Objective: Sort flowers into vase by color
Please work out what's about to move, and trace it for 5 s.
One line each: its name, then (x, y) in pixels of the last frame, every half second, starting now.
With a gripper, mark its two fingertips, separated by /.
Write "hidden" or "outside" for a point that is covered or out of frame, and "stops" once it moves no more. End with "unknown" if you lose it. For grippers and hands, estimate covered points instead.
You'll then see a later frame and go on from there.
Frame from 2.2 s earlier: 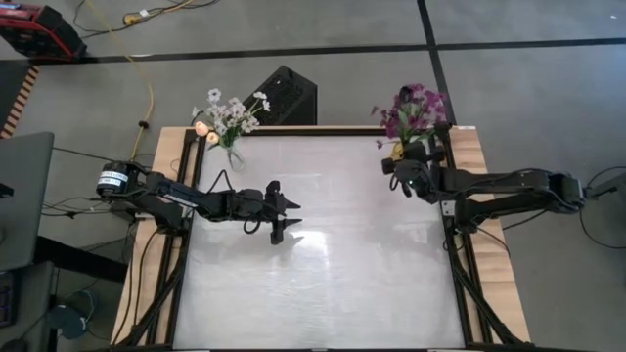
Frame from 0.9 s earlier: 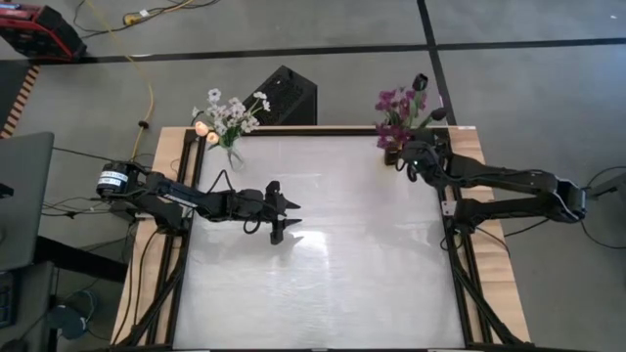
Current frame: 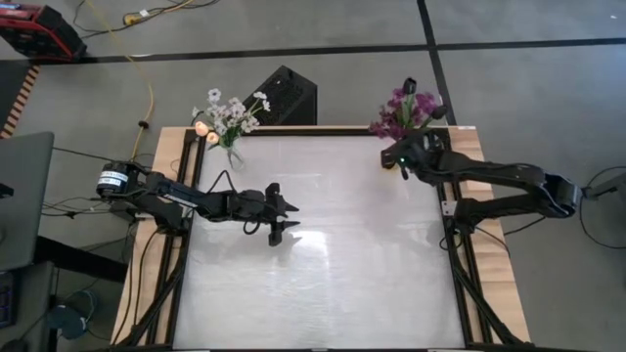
robot's right gripper: (401, 145)/(401, 145) (399, 149)/(401, 149) (399, 157)/(405, 155) (390, 170)/(394, 167) (394, 136)/(398, 130) (390, 91)/(391, 90) (398, 93)/(398, 93) (399, 93)/(400, 93) (397, 108)/(397, 108) (392, 113)/(392, 113) (379, 184)/(379, 183)

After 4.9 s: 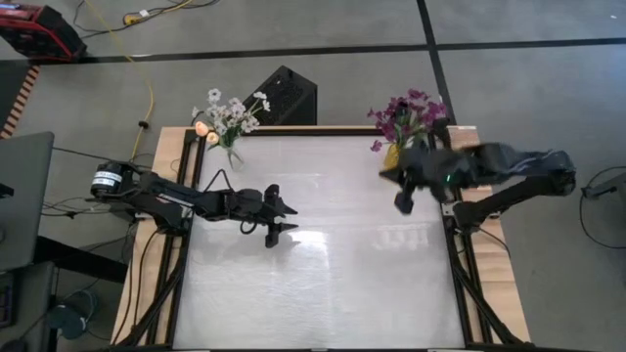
robot's left gripper: (298, 214)/(298, 225) (290, 211)/(288, 224) (274, 211)/(272, 224) (269, 211)/(267, 224) (257, 202)/(257, 214) (250, 200)/(249, 211) stops
robot's right gripper: (380, 171)/(380, 171) (369, 215)/(369, 214) (355, 223)/(355, 222) (342, 210)/(343, 209) (357, 194)/(357, 193) (370, 195)/(371, 194) (381, 195)/(381, 195) (389, 193)/(389, 193) stops

